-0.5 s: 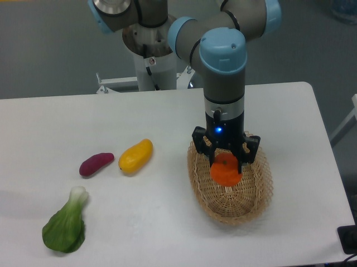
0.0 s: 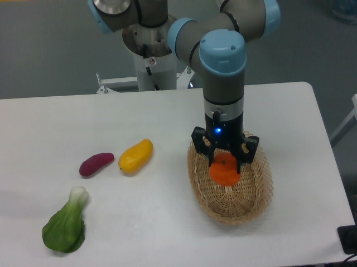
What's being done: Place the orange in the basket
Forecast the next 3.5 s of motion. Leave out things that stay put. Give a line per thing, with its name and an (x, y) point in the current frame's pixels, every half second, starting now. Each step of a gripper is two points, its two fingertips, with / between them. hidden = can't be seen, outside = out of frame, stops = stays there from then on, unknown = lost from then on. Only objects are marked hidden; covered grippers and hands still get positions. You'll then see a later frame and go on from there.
orange: (225, 169) (227, 166) (229, 162) (229, 158) (227, 156) (225, 155) stops
gripper: (237, 170)/(213, 165) (236, 169)/(213, 164) (237, 167)/(215, 160) (239, 160)/(220, 153) (236, 156)/(218, 148) (235, 156)/(216, 147) (240, 157)/(213, 145) (244, 157)/(217, 145)

